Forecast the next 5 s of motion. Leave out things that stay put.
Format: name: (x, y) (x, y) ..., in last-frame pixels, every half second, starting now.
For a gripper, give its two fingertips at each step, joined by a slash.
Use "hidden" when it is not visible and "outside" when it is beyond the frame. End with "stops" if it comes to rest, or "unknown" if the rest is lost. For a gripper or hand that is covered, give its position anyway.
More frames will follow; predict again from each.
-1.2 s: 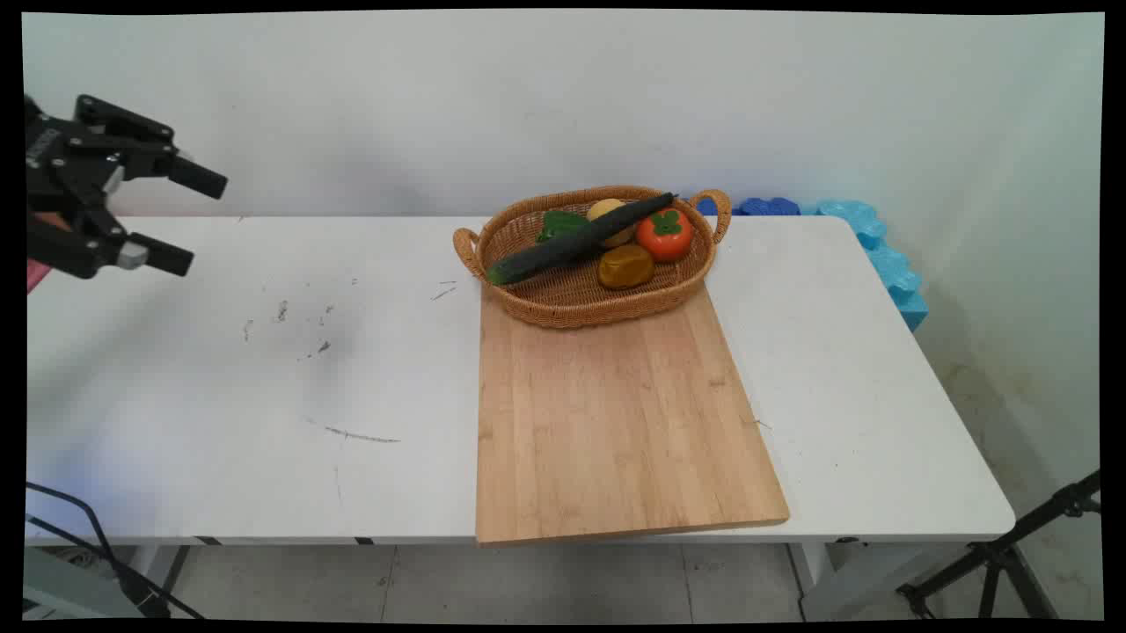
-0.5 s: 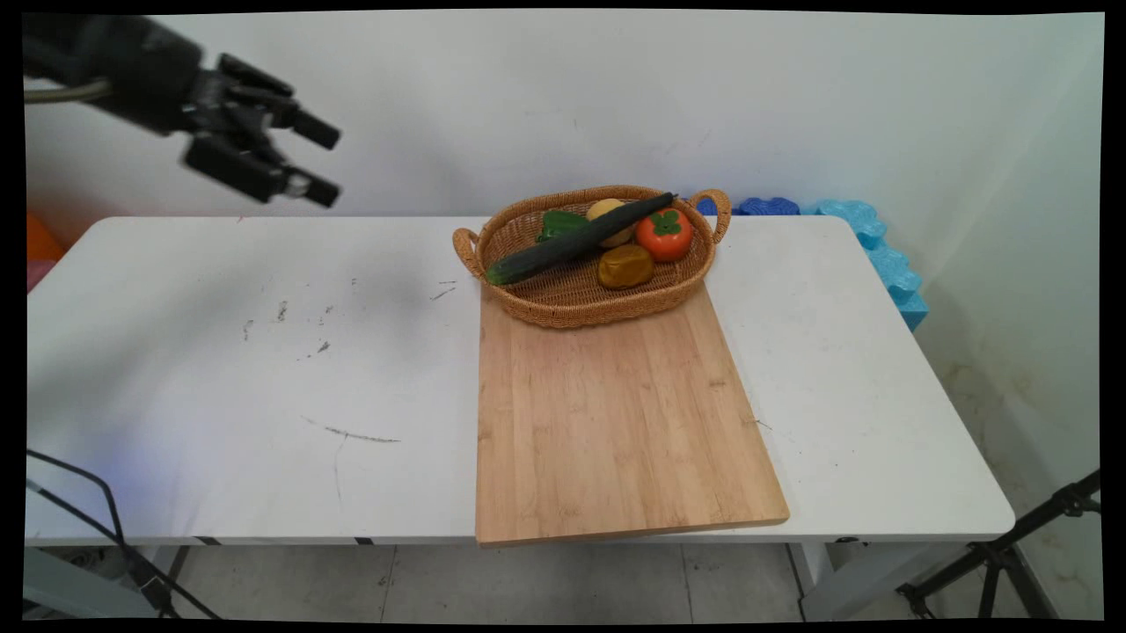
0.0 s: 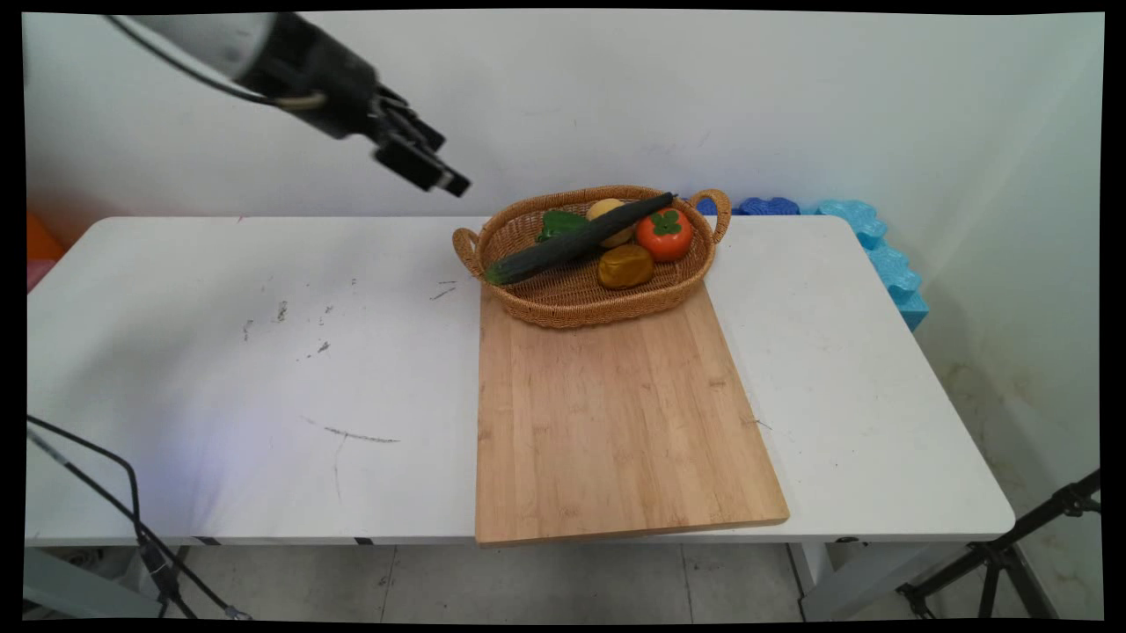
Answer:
long dark green cucumber: (579, 239) (579, 239) (579, 239) (579, 239) (581, 241) (592, 235) (597, 206) (593, 194) (576, 261) (570, 318) (575, 345)
black two-finger gripper: (440, 144)/(464, 188) (493, 185)/(520, 214) (531, 221)/(557, 243) (549, 236)/(571, 257) (561, 248)/(574, 265) (575, 242)/(584, 256) (566, 215)/(577, 230) (551, 205)/(561, 224) (536, 270)/(535, 289) (529, 328)/(526, 347) (537, 353)/(533, 371)

